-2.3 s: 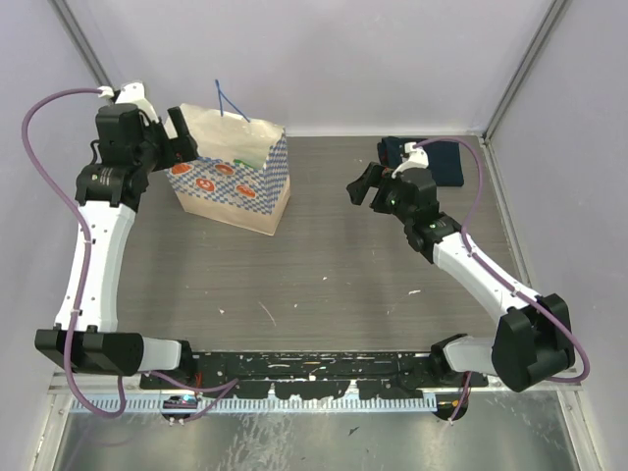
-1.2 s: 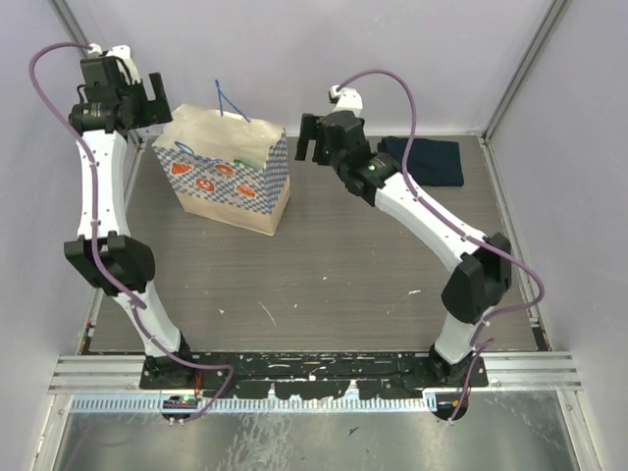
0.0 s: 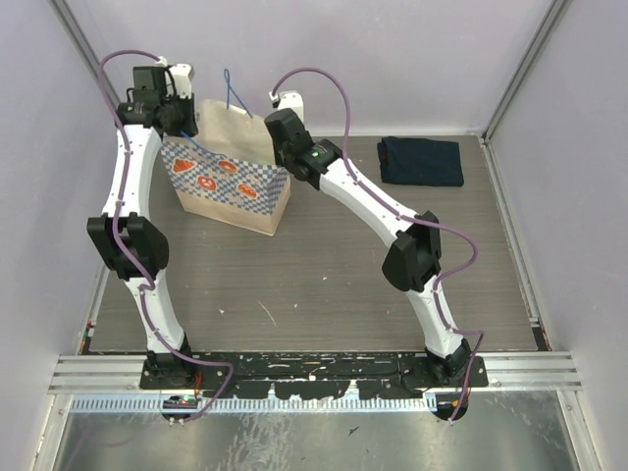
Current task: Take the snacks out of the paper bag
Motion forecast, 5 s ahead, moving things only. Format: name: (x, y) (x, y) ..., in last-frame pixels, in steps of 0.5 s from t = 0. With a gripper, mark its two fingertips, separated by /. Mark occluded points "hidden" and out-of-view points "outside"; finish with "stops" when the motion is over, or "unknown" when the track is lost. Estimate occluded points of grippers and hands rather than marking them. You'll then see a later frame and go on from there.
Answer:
checkered paper bag: (230, 170) (246, 161) (279, 146) (290, 163) (293, 194) (314, 199) (323, 190) (325, 189) (325, 191) (333, 190) (345, 187)
green and yellow snack packet: hidden hidden (317, 149) (312, 171) (306, 196) hidden hidden hidden hidden hidden (356, 217)
purple snack packet: hidden hidden (272, 149) (270, 167) (267, 187) hidden hidden hidden hidden hidden hidden
robot's left gripper: (195, 130)/(197, 130) (201, 124)/(201, 124) (235, 102)/(236, 102) (251, 160)/(251, 160) (230, 195)/(231, 195) (246, 211)/(246, 211) (268, 208)/(268, 208) (261, 205)/(279, 205) (266, 203)/(297, 212) (282, 214)/(310, 224) (315, 215)/(341, 229)
robot's right gripper: (285, 149)/(286, 149) (306, 138)/(306, 138) (338, 109)/(338, 109) (323, 168)/(324, 168) (340, 207)/(340, 207) (349, 223)/(349, 223) (362, 205)/(362, 205) (357, 203)/(362, 204) (344, 215)/(372, 219) (351, 233)/(380, 237) (353, 234)/(382, 238)

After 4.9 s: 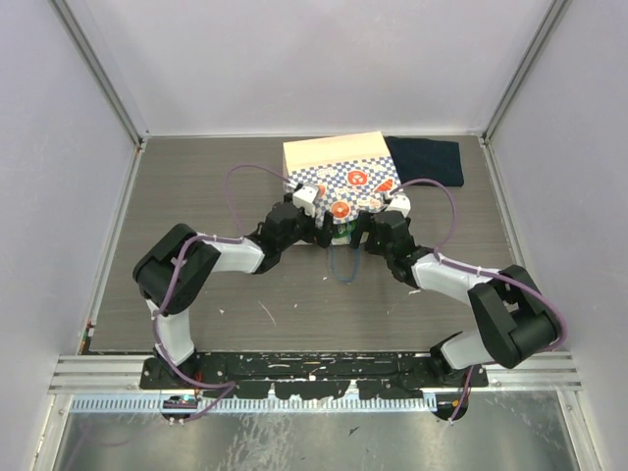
checkered paper bag: (343, 188) (356, 181) (360, 180) stops
green and yellow snack packet: (353, 219) (372, 209) (379, 206) (379, 206) (379, 206) (379, 206) (382, 206) (383, 205) (384, 204) hidden hidden
robot's left gripper: (311, 215)/(337, 228) (325, 215)/(350, 230) (337, 219)/(362, 237) (336, 221)/(362, 238) (332, 208)/(358, 227) (317, 215)/(344, 235) (329, 227)/(353, 246) (343, 214)/(365, 236) (334, 192)/(359, 218) (344, 196)/(362, 227) (369, 201)/(378, 235)
robot's right gripper: (353, 234)/(381, 238) (354, 238)/(382, 242) (361, 244)/(390, 249) (364, 243)/(392, 250) (385, 245)/(406, 256) (385, 252)/(401, 268) (385, 255)/(402, 270) (385, 255)/(404, 270) (388, 252)/(405, 268) (391, 250)/(408, 266) (392, 251)/(411, 266)

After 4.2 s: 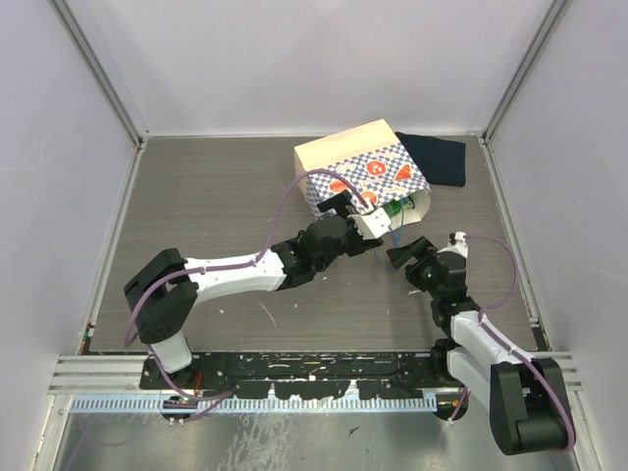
checkered paper bag: (362, 180) (362, 180) (362, 180) (361, 180) (356, 180) (352, 177) (352, 175) (353, 175) (354, 173) (349, 169) (349, 169)
green and yellow snack packet: (385, 204) hidden hidden hidden (379, 207) (371, 206) (370, 203) stops
purple snack packet: hidden hidden hidden hidden (342, 198) (332, 194) hidden hidden hidden (326, 184) hidden
robot's left gripper: (342, 196)/(363, 226) (354, 198)/(367, 231) (384, 195)/(392, 229) (384, 198)/(385, 199) (365, 165)/(366, 165) (351, 174)/(352, 174) (349, 189)/(350, 190) (349, 198)/(350, 198) (352, 187)/(352, 187) (350, 166)/(351, 166) (345, 177)/(345, 177)
robot's right gripper: (390, 251)/(407, 266) (391, 251)/(409, 267) (396, 251)/(414, 267) (399, 250)/(417, 266) (394, 248)/(407, 263) (384, 241)/(396, 255) (384, 225)/(392, 238) (384, 213)/(390, 226) (376, 215)/(380, 225) (369, 200)/(372, 209) (367, 203)/(368, 205)

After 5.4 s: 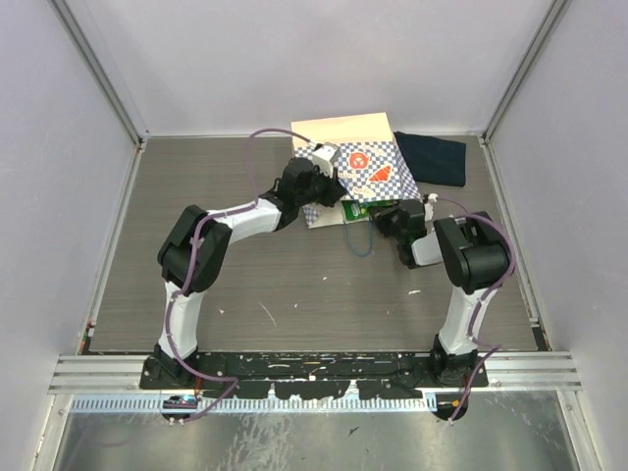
green and yellow snack packet: (370, 203) (379, 227) (382, 246) (373, 257) (345, 235) (273, 216) (243, 247) (251, 257) (254, 260) (245, 245) (216, 199)
robot's left gripper: (344, 190)/(345, 190) (344, 203)/(344, 203) (339, 192)/(340, 192) (331, 162)/(332, 162) (306, 160)/(337, 170) (190, 161)/(227, 154) (159, 192)/(187, 169) (216, 230)/(246, 217) (235, 258)/(266, 260) (234, 252)/(265, 257) (197, 206)/(227, 203)
robot's right gripper: (369, 208)/(369, 209) (383, 234)/(383, 234) (396, 254)/(396, 255) (378, 244)/(378, 244) (362, 246)/(363, 246) (292, 239)/(293, 239) (250, 240)/(251, 231) (276, 247)/(302, 215) (319, 247)/(351, 232) (327, 244)/(359, 232) (323, 248)/(354, 235)

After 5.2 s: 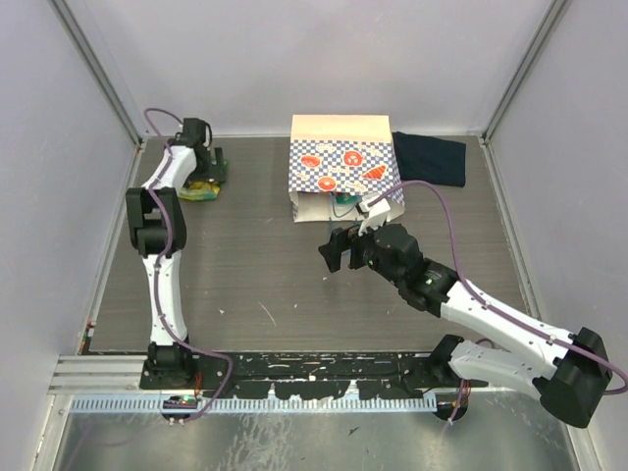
green and yellow snack packet: (204, 180) (182, 168) (175, 171) stops
green and yellow snack packet: hidden hidden hidden hidden hidden hidden (345, 179) (344, 179) (343, 180) (340, 193) (340, 214)
purple snack packet: hidden hidden hidden hidden hidden hidden (326, 188) (326, 189) (327, 189) (328, 203) (329, 219)
teal snack packet: (357, 191) (357, 191) (357, 191) (357, 191) hidden (359, 190) (365, 187) (367, 187) (368, 184) (373, 190) (377, 200)
robot's left gripper: (189, 187)/(218, 184) (164, 177)/(193, 174) (161, 180)/(193, 179) (295, 158)/(317, 186) (348, 189)/(358, 222) (360, 167)/(360, 168) (362, 160)/(362, 161) (361, 166)/(362, 166) (362, 167)/(362, 168) (360, 166)/(360, 167) (332, 145)/(359, 168)
robot's right gripper: (321, 247)/(352, 234) (314, 255)/(343, 241) (313, 251)/(342, 240) (372, 225)/(396, 241) (381, 234)/(401, 255) (363, 225)/(377, 247) (344, 198)/(348, 216) (350, 184)/(351, 195) (350, 172)/(351, 182) (351, 191)/(351, 191) (356, 209)/(356, 210)

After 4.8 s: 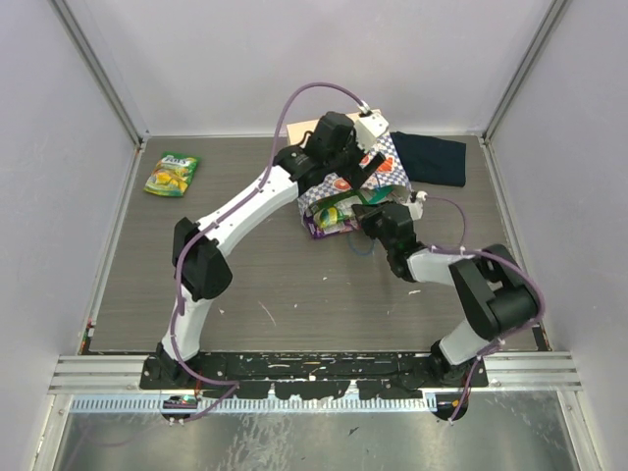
green and yellow snack packet: (337, 208) (327, 232) (271, 263) (248, 268) (246, 272) (251, 272) (253, 270) (239, 236) (251, 195) (231, 181) (221, 177)
robot's left gripper: (343, 147)/(367, 172) (281, 135)/(310, 143) (182, 178)/(202, 155) (166, 174)/(193, 152) (208, 230)/(241, 219) (211, 293)/(236, 267) (235, 287)/(237, 285) (217, 244)/(218, 243) (234, 182)/(235, 182) (218, 170)/(218, 171) (212, 163)/(213, 164)
robot's right gripper: (354, 207)/(355, 207) (345, 219)/(345, 220) (260, 241)/(261, 241) (256, 291)/(256, 259) (279, 237)/(294, 200) (289, 232)/(309, 216) (299, 240)/(320, 224) (304, 241)/(326, 227) (307, 238)/(327, 227) (308, 243)/(329, 233) (304, 242)/(324, 232)

